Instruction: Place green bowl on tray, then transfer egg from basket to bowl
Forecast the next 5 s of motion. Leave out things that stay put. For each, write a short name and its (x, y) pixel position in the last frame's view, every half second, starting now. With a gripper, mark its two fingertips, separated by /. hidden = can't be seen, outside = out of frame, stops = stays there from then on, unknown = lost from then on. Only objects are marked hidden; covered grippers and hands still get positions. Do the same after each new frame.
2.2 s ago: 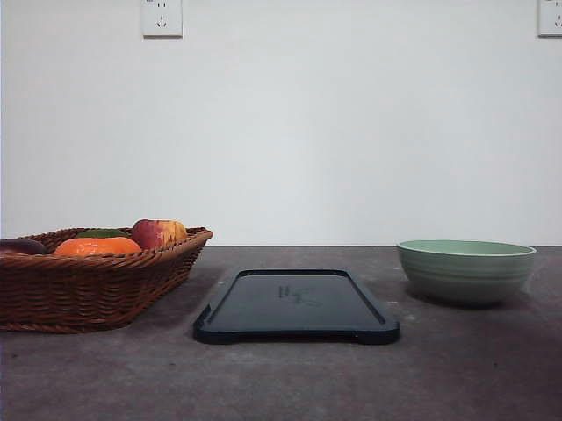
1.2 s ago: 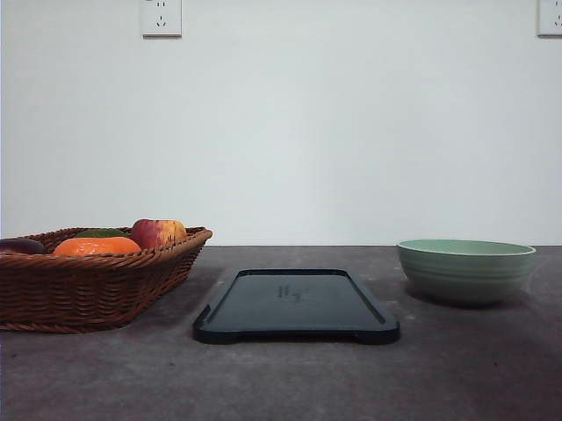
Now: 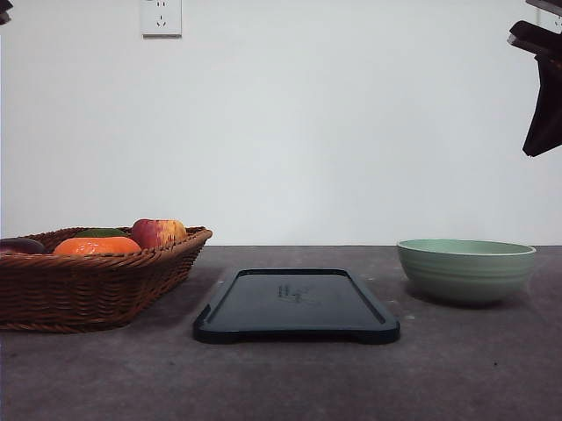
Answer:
green bowl: (466, 272) (466, 272) (466, 272) (466, 268) (466, 236) (432, 222) (345, 236) (288, 252) (287, 269) (283, 271) (283, 271)
robot's left gripper: outside outside/(13, 134) outside/(14, 133) outside/(15, 132) outside/(15, 132) outside/(16, 131) outside/(19, 127) stops
robot's right gripper: (520, 156)/(524, 158) (514, 156)/(551, 168) (530, 167)/outside (519, 255)/(547, 263) (531, 263)/(531, 263) (440, 156)/(440, 156) (328, 200)/(328, 200) (327, 246)/(327, 246) (316, 261)/(339, 264) (312, 190)/(334, 194) (323, 132)/(343, 137)

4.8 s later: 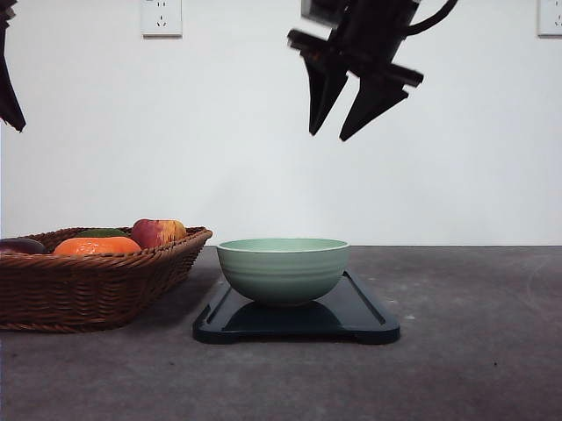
robot's left gripper: outside/(19, 128) outside/(19, 127) outside/(25, 126) (48, 160)/(83, 146) (70, 242)/(105, 233) (68, 271)/(104, 262) (68, 272)/(104, 263) (66, 280)/(103, 271) (67, 285)/(102, 277) (75, 283)/(94, 278) (84, 253)/(102, 249)
robot's right gripper: (308, 136)/(328, 141) (365, 133)/(386, 138) (457, 152)/(480, 154) (465, 155)/(487, 156) (462, 152)/(485, 154) (456, 147)/(478, 149) stops

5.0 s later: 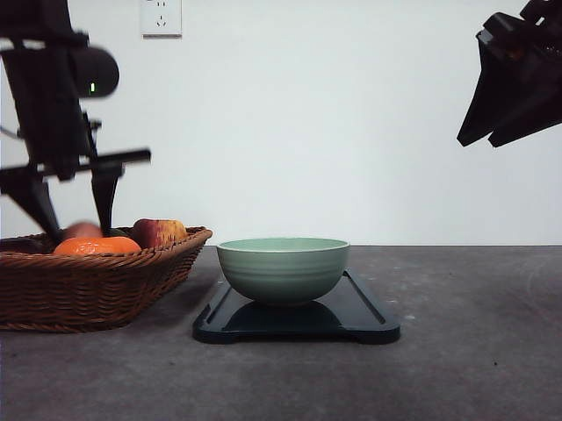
brown egg: (83, 239) (130, 157) (217, 128) (254, 182) (274, 229) (280, 252) (282, 258) hidden hidden hidden hidden
robot's left gripper: (84, 253)/(102, 249) (137, 158)/(152, 154) (224, 125)/(237, 120) (267, 188)/(280, 185) (293, 242)/(306, 242) (291, 268)/(305, 270) (292, 282)/(306, 284) (286, 283)/(312, 288) (291, 239)/(319, 241) (290, 136)/(319, 131) (268, 82)/(297, 72)

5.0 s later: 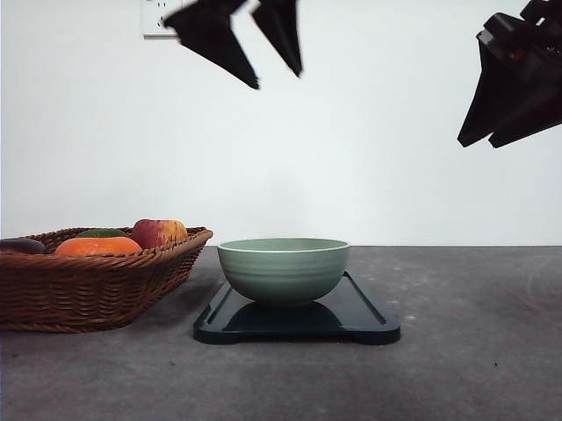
robot's left gripper: (268, 82)/(297, 72) (126, 142)/(157, 133) (77, 155)/(77, 155) (75, 150)/(75, 150) outside outside stops
robot's right gripper: (455, 146)/(478, 148) (459, 152)/(482, 155) (464, 145)/(465, 145) (454, 130)/(455, 130) (451, 124)/(452, 124) (450, 124)/(452, 124) (449, 122)/(451, 122) outside outside stops

